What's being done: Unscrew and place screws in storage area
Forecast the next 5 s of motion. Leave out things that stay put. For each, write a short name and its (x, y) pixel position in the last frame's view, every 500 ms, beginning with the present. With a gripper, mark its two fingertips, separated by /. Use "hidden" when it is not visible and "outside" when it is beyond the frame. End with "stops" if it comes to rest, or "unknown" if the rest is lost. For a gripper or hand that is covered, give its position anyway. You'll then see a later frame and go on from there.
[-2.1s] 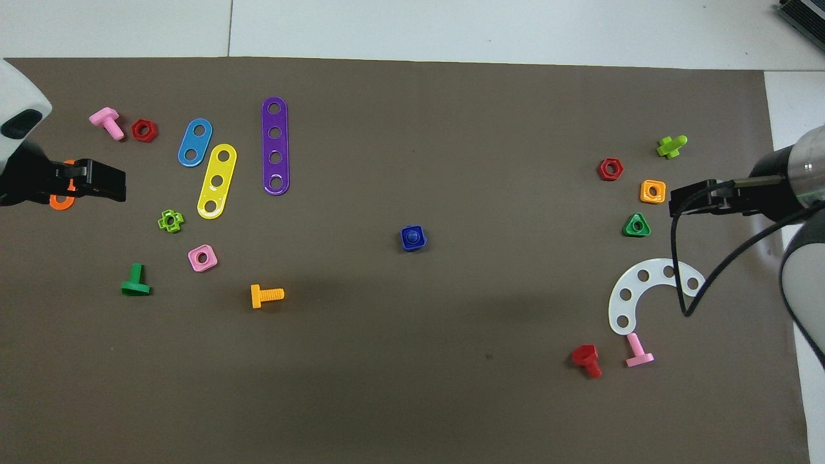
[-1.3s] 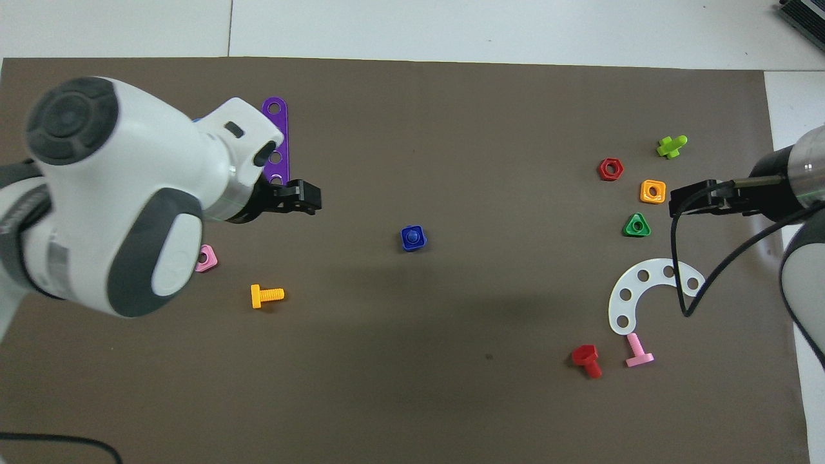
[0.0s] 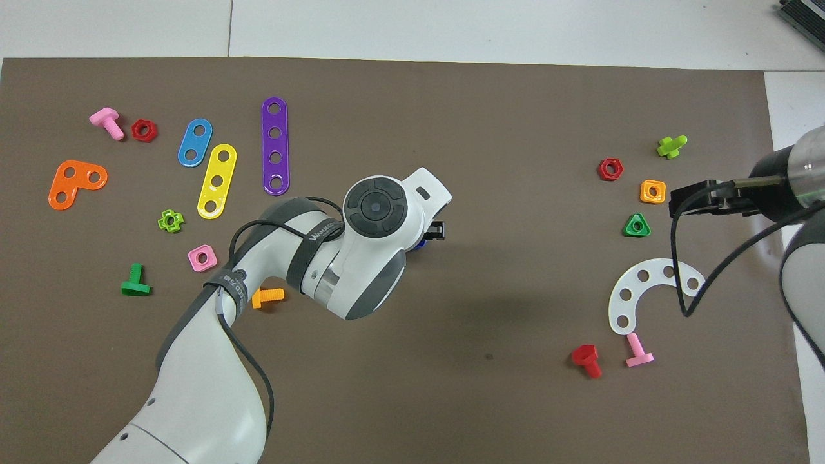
blue square nut: (412, 238) hidden hidden hidden hidden (348, 197) (272, 206) (268, 237) stops
left gripper: (436, 232)/(410, 237) (431, 237)/(405, 237) (427, 240)/(402, 237) (429, 236)/(404, 234) (414, 218)/(390, 215) (361, 196)/(337, 193) (286, 206)/(259, 202) (275, 230)/(249, 224) (248, 213)/(226, 207) (152, 212)/(144, 226) (101, 220)/(98, 242)
right gripper: (672, 193)/(672, 214) (672, 193)/(672, 214) (672, 193)/(672, 214) (672, 193)/(672, 214) (672, 193)/(672, 214) (671, 193)/(671, 214) (650, 193)/(650, 213) (567, 188)/(568, 207) (453, 182)/(454, 198) (411, 198)/(414, 215) (406, 215)/(408, 233)

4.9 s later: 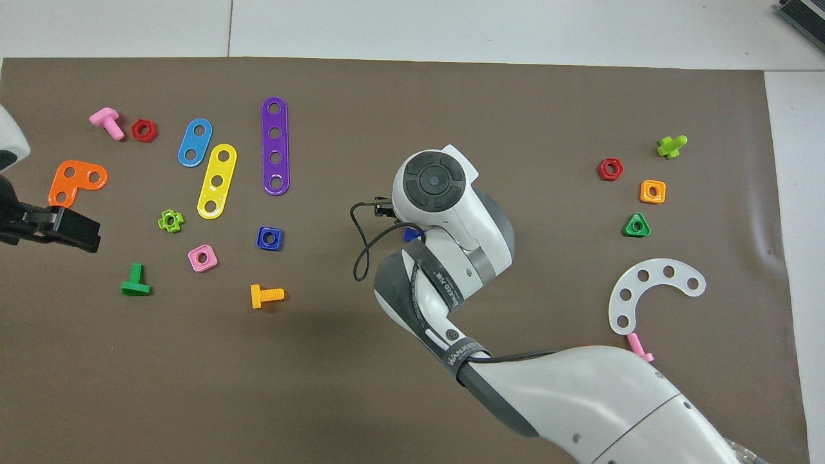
blue triangular-head screw: (414, 231) (414, 231) hidden (532, 215) (554, 220) (577, 223) (584, 226) stops
left gripper: (99, 228)/(95, 250) (113, 178)/(113, 200) (106, 189)/(104, 211) stops
right gripper: (405, 214)/(407, 232) (410, 220)/(411, 237) (416, 222)/(418, 236) (503, 210)/(504, 224) (552, 211)/(554, 225) (576, 214)/(577, 228) (583, 212)/(585, 229) (590, 191)/(592, 208) (611, 164)/(612, 181) (653, 166)/(653, 187) (672, 172)/(672, 195)

